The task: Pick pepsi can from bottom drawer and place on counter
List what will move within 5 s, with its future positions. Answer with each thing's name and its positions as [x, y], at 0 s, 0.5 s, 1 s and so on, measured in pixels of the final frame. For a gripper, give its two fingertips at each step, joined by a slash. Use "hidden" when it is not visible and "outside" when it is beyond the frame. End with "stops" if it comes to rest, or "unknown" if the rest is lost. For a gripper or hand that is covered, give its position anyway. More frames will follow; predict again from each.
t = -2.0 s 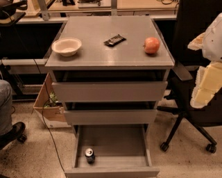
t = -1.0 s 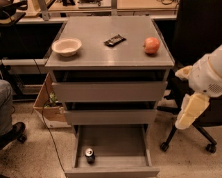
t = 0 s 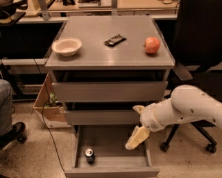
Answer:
robot gripper: [128, 147]/[134, 108] [128, 145]/[135, 106] [123, 144]/[132, 109] [116, 145]/[126, 115] [109, 150]/[120, 121] [102, 154]/[114, 127] [100, 156]/[112, 129] [98, 157]/[110, 133] [94, 160]/[107, 137] [91, 163]/[104, 140] [88, 163]/[101, 142]

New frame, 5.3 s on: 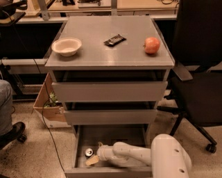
blue Pepsi can: [90, 156] [89, 154] [90, 152] [96, 149] [109, 144] [119, 135] [121, 132] [119, 130] [118, 123] [119, 110] [123, 89]
robot gripper: [87, 163]/[99, 143] [85, 159]/[92, 146] [85, 155]/[90, 146] [91, 152]/[96, 143] [104, 147]/[109, 137] [114, 138]/[119, 128] [117, 134]/[122, 125] [116, 132]/[121, 123] [115, 126]/[121, 115] [116, 115]/[122, 102] [119, 95]/[126, 80]

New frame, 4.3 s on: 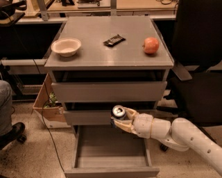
blue Pepsi can: [118, 117] [122, 96] [124, 87] [129, 68] [127, 58] [123, 53] [119, 47] [117, 49] [116, 50] stops
robot gripper: [115, 121]/[120, 109] [118, 101]/[124, 87] [120, 93]/[127, 78] [124, 74]/[132, 59] [123, 63]/[131, 49] [119, 56]/[126, 44] [116, 50]/[122, 39] [114, 53]/[121, 40] [112, 60]/[121, 41] [112, 65]/[124, 40] [116, 65]/[132, 38]

